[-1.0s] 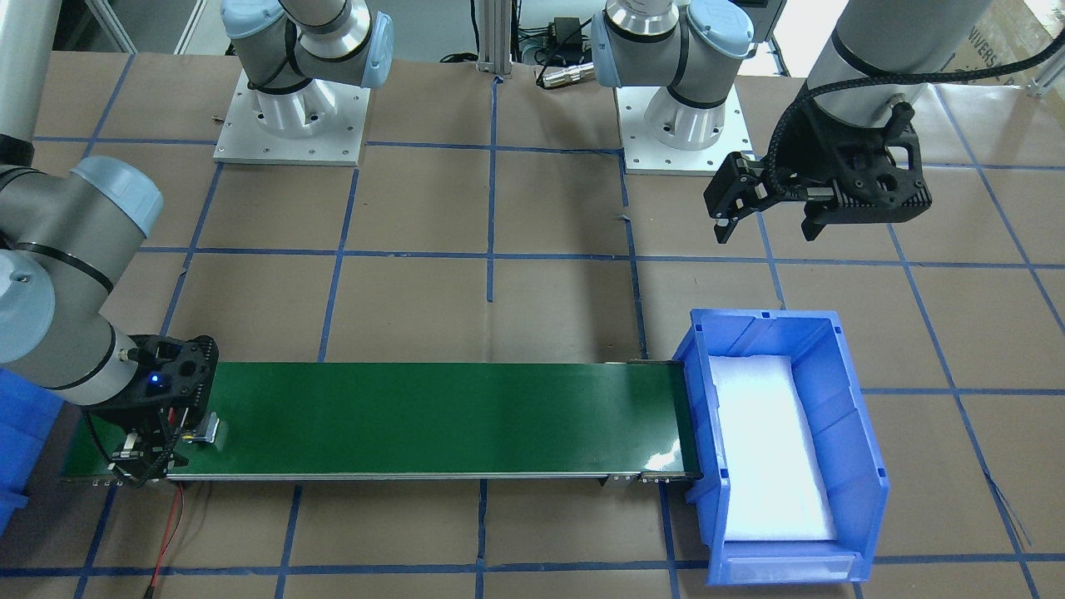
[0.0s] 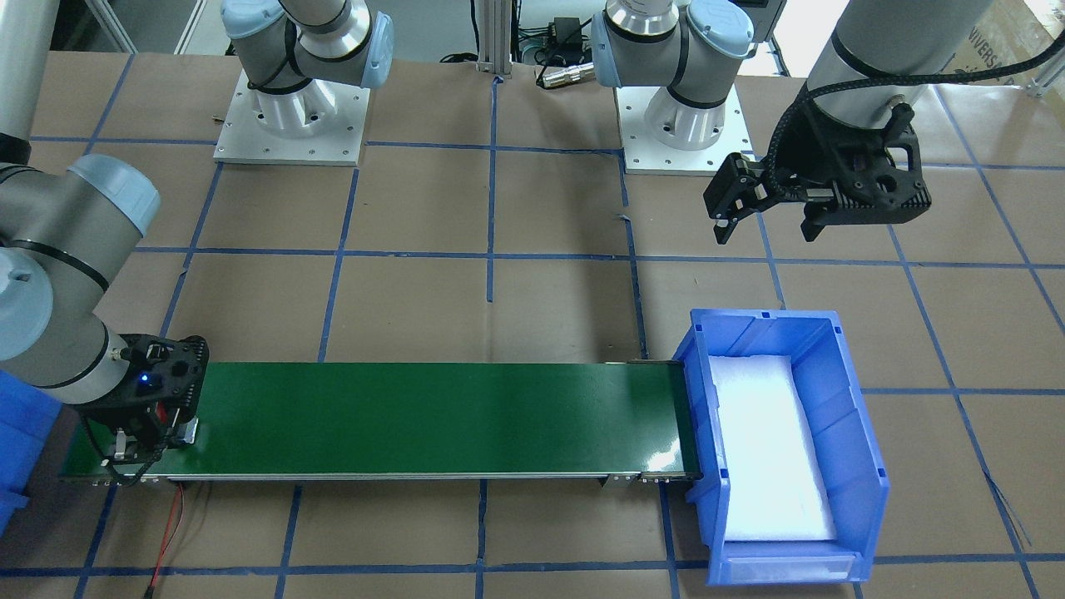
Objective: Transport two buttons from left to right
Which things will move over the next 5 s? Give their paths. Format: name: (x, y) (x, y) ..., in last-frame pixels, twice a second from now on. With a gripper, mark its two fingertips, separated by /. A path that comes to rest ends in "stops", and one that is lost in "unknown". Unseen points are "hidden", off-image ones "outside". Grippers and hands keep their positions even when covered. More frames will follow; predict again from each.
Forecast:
robot's right gripper: (181, 412)/(173, 444) (110, 408)/(96, 442) outside outside outside outside outside (134, 240)/(62, 305) (239, 234)/(151, 277) (281, 244)/(188, 261) (282, 249)/(189, 257)

